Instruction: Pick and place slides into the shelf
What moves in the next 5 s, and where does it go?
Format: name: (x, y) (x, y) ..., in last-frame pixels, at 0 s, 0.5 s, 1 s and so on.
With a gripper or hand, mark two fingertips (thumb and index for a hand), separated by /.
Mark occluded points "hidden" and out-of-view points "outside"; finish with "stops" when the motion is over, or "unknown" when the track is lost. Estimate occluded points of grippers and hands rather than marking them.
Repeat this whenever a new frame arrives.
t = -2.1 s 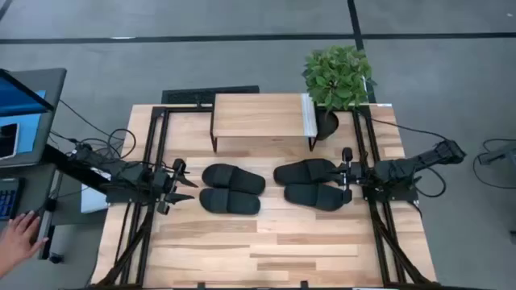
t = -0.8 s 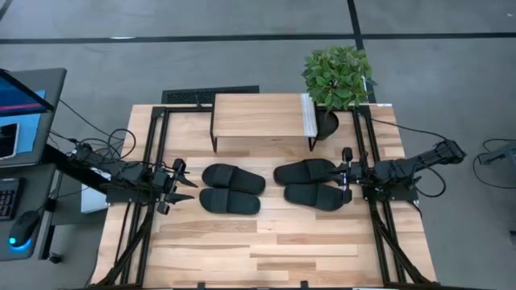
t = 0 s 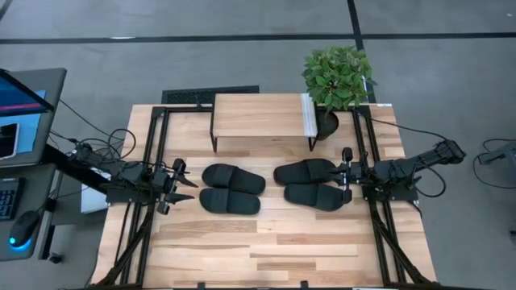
robot's left gripper: (198, 188)/(195, 197) (198, 188)/(195, 197) (198, 188)/(195, 197) (198, 188)/(195, 197) (198, 188)/(194, 197) (197, 187)/(194, 196) (193, 180)/(191, 190) (185, 163)/(184, 174) (192, 145)/(195, 151) (204, 160)/(207, 166) (207, 181)/(208, 188)

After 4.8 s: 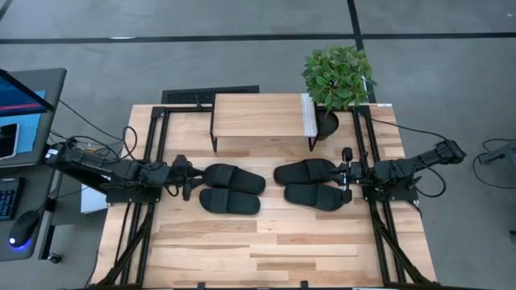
robot's left gripper: (207, 174)/(209, 180) (207, 186)/(209, 190) (210, 190)/(212, 193) (207, 202)/(208, 206) (203, 197)/(206, 201) (192, 186)/(196, 191) (190, 188)/(195, 193) (205, 186)/(208, 193) (211, 191)/(214, 197) (207, 201)/(212, 205) (206, 198)/(212, 202)

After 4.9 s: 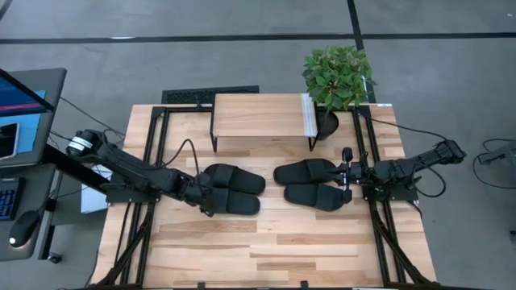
robot's left gripper: (206, 199)/(212, 203) (209, 199)/(215, 203) (211, 200)/(217, 204) (213, 200)/(219, 204) (211, 202)/(217, 206) (216, 201)/(222, 205) (217, 202)/(222, 205) (219, 202)/(224, 205) (219, 200)/(224, 204) stops

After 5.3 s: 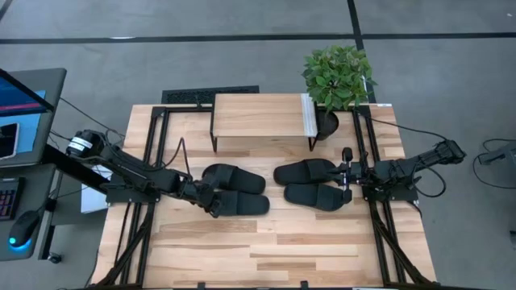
black slide sandal: (239, 203) (239, 202) (235, 201) (232, 204) (231, 204) (231, 204) (231, 204) (231, 204) (231, 204) (231, 204) (231, 210)
robot's left gripper: (222, 204)/(222, 204) (224, 203)/(224, 203) (222, 198)/(222, 198) (221, 195)/(221, 195) (220, 191)/(220, 192) (205, 185)/(210, 190) (202, 194)/(208, 198) (201, 192)/(207, 196) (202, 192)/(207, 196) (201, 193)/(208, 196) (207, 195)/(210, 196)

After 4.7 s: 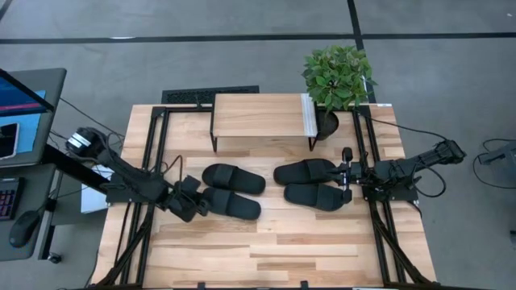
black slide sandal: (231, 204) (231, 214) (231, 216) (230, 203) (227, 179) (224, 153) (225, 132) (220, 114) (221, 102) (218, 107) (220, 108)
human hand: outside outside outside outside outside outside outside (145, 288)/(143, 278) (164, 275)/(163, 263) (174, 267)/(177, 252) (178, 268)/(181, 253)
robot's left gripper: (204, 195)/(210, 198) (209, 197)/(210, 198) (208, 200)/(209, 201) (209, 182)/(209, 183) (212, 151)/(213, 152) (217, 127)/(217, 128) (215, 97)/(215, 98) (208, 79)/(208, 79) (217, 71)/(217, 72) (219, 77)/(219, 78) (221, 78)/(221, 79)

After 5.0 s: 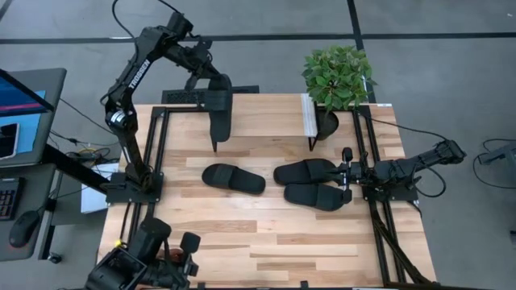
human hand: (178, 268)/(181, 253) (184, 270)/(188, 255) (184, 268)/(188, 253) (189, 257)/(193, 242) outside outside outside outside outside outside outside
robot's left gripper: (221, 78)/(221, 79) (225, 80)/(225, 81) (225, 79)/(225, 79) (228, 80)/(228, 80) (227, 79)/(227, 80) (228, 82)/(227, 84) (228, 80)/(227, 85) (227, 78)/(226, 86) (227, 78)/(226, 86) (220, 71)/(220, 80) (211, 77)/(208, 87)

